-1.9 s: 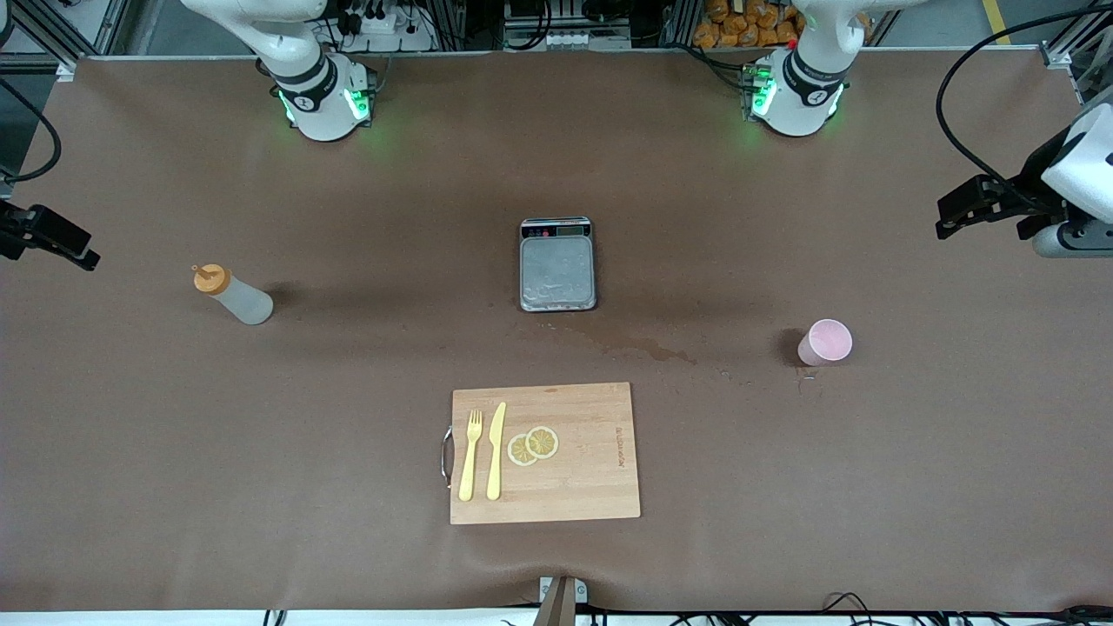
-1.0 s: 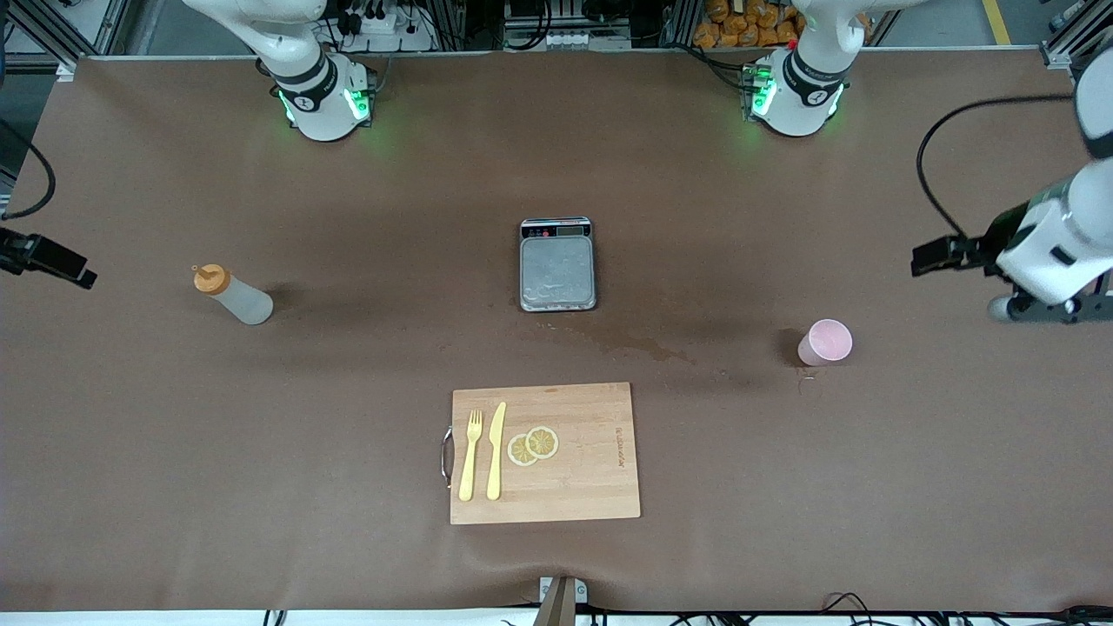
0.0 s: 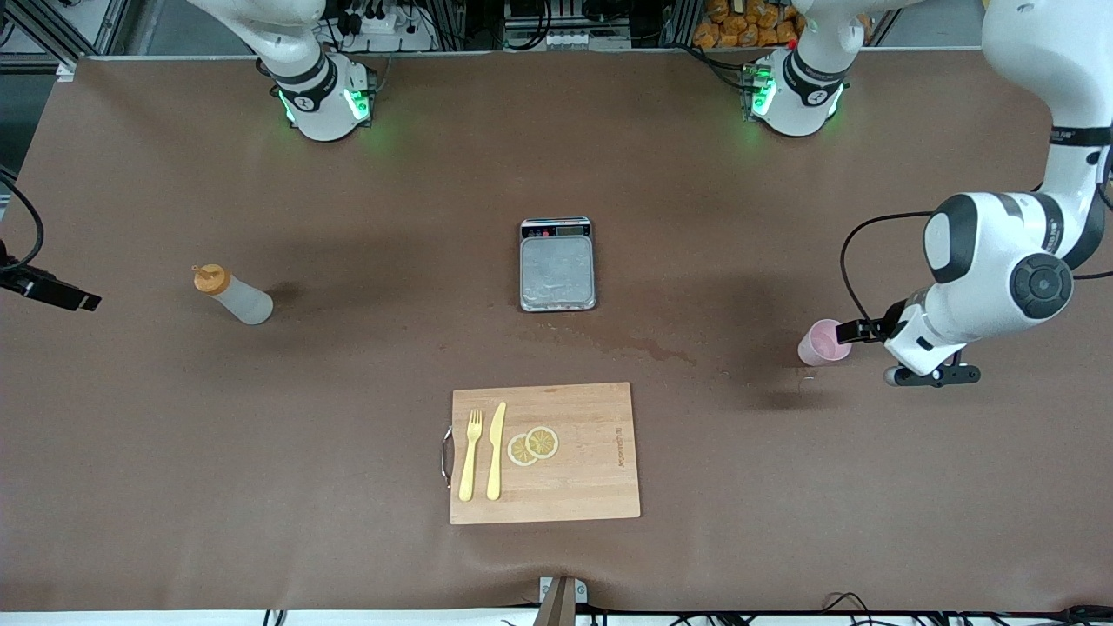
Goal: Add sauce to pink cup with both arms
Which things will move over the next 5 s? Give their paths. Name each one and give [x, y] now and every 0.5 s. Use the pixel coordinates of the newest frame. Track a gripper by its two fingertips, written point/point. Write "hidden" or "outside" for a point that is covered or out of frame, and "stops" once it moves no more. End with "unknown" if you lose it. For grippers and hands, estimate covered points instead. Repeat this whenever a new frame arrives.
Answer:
pink cup: [824, 343] [824, 343] [824, 342] [805, 335] [715, 301] [625, 267] [573, 257] [556, 260] stops
robot's left gripper: [842, 339]/[890, 336] [831, 339]/[874, 336] [838, 339]/[852, 338] [834, 339]/[835, 339] [746, 313]/[747, 313] [647, 266]/[649, 266] [588, 243]/[589, 243] [571, 251]/[572, 251] [571, 253]/[572, 253] [560, 264]/[588, 255] [579, 279]/[626, 261]
robot's right gripper: [46, 279]/[95, 303] [73, 260]/[110, 293] [92, 246]/[130, 281] [104, 239]/[147, 272] [98, 241]/[114, 286] [125, 255]/[133, 301] [153, 265]/[160, 310] [179, 274]/[188, 318] [195, 277]/[204, 319] [210, 273]/[222, 314] [228, 272]/[242, 311]

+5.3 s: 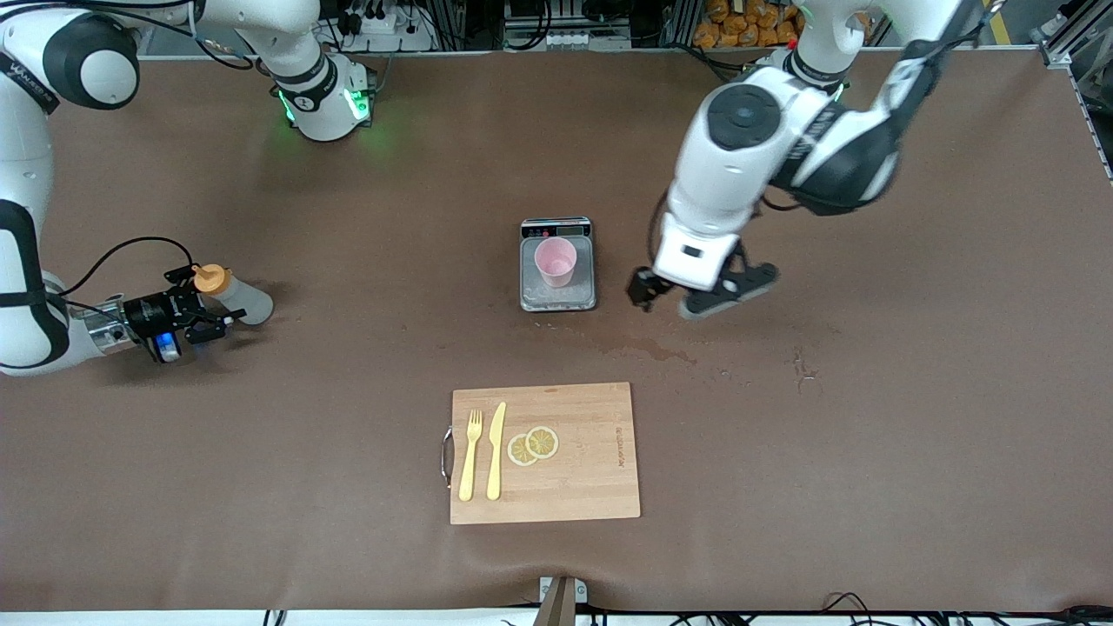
sauce bottle with orange cap: [237, 296] [233, 294] [222, 295] [221, 293] [224, 290] [257, 284] [296, 278] [355, 271] [386, 269] [418, 267] [446, 266]
robot's left gripper: [644, 305]/[695, 285] [752, 326]/[810, 308] [835, 295]/[902, 286] [914, 254]/[986, 251] [911, 249]/[984, 246] [922, 237]/[997, 234] [916, 236]/[990, 234] stops
robot's right gripper: [231, 272]/[244, 310] [243, 278]/[251, 301] [229, 280]/[237, 299] [229, 276]/[239, 295] [229, 273]/[241, 294] [257, 263]/[271, 286] [309, 258]/[319, 280] [354, 250]/[362, 272] [394, 251]/[397, 272] [418, 247]/[419, 268] [434, 242]/[433, 263]

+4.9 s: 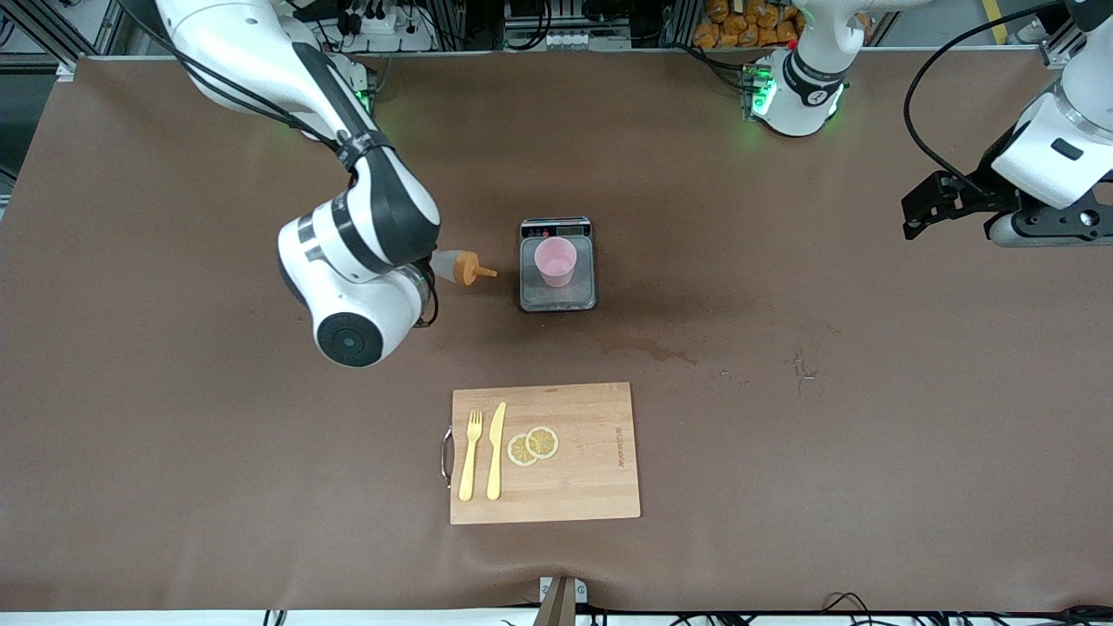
sauce bottle with orange cap: [443, 266] [456, 263] [468, 261] [475, 259] hidden hidden hidden [380, 254] [310, 251] [239, 247] [211, 255]
robot's right gripper: [432, 243]/[431, 264] [443, 237]/[441, 257] [452, 232]/[449, 253] [445, 235]/[441, 256] [445, 231]/[442, 249] [444, 232]/[441, 251] [418, 241]/[418, 260] [361, 235]/[367, 255] [280, 232]/[292, 252] [245, 232]/[259, 250] [216, 238]/[230, 253]

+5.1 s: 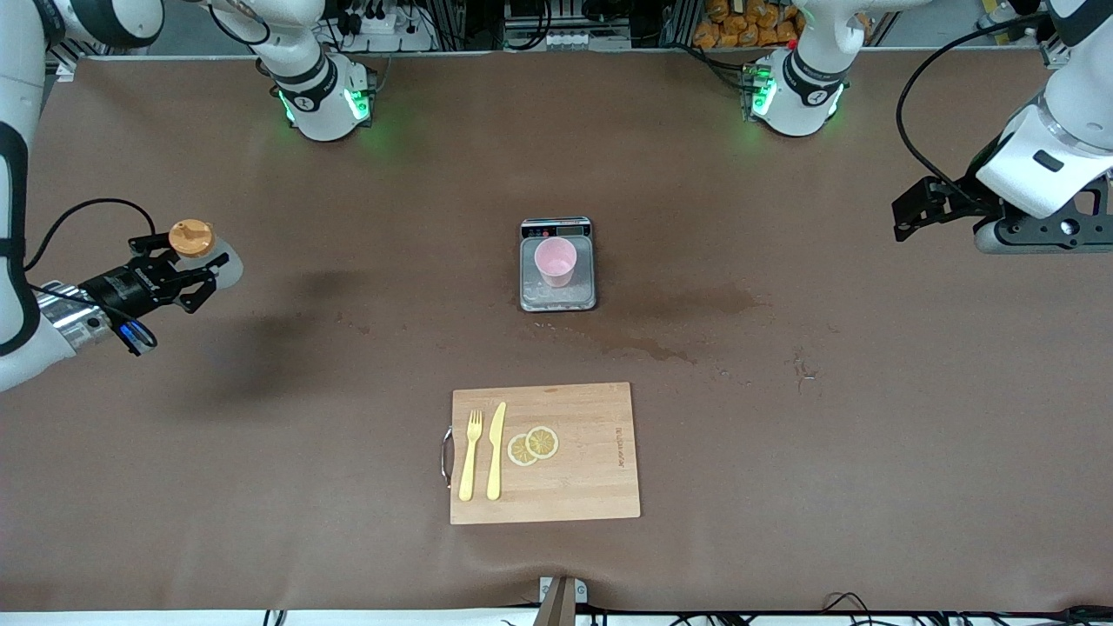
sauce bottle with orange cap: [209, 256] [219, 264] [228, 269] [236, 274] [241, 280] [235, 287] stops
robot's right gripper: [215, 239]/[228, 254] [225, 249]/[236, 261] [234, 257]/[244, 268] [244, 261]/[253, 273] [242, 260]/[254, 276] [227, 257]/[247, 283] [173, 256]/[201, 292] [126, 253]/[155, 292] [98, 240]/[139, 278] [63, 285]/[105, 311] [47, 295]/[102, 314]

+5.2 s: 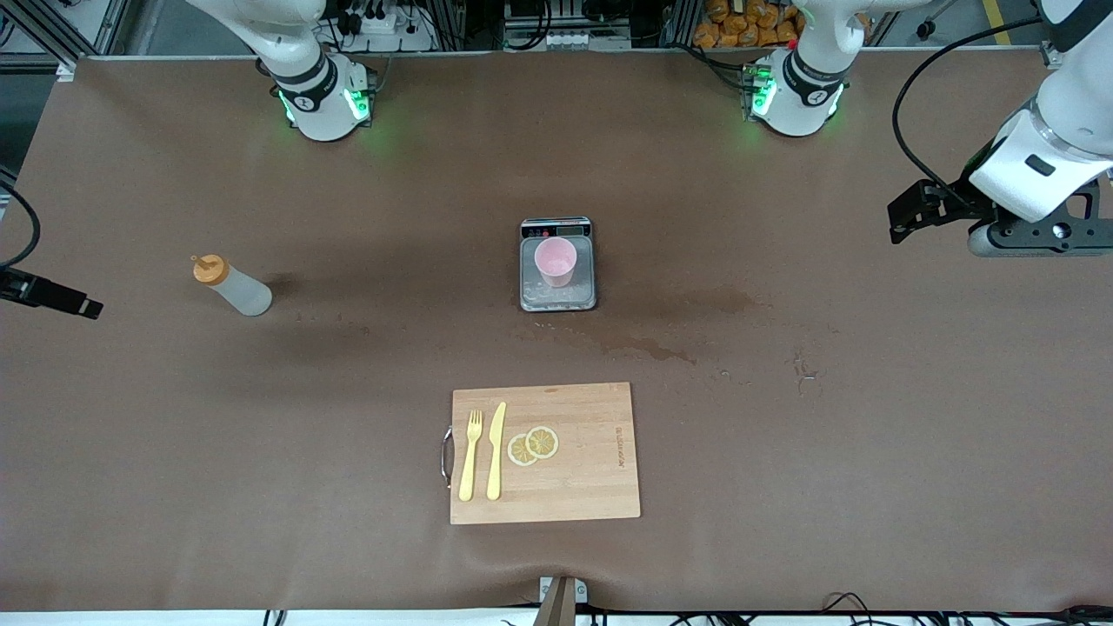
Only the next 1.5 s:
robot's right gripper: [41, 296]/[97, 312] [54, 282]/[117, 291] [58, 284]/[122, 292] [59, 282]/[126, 289]

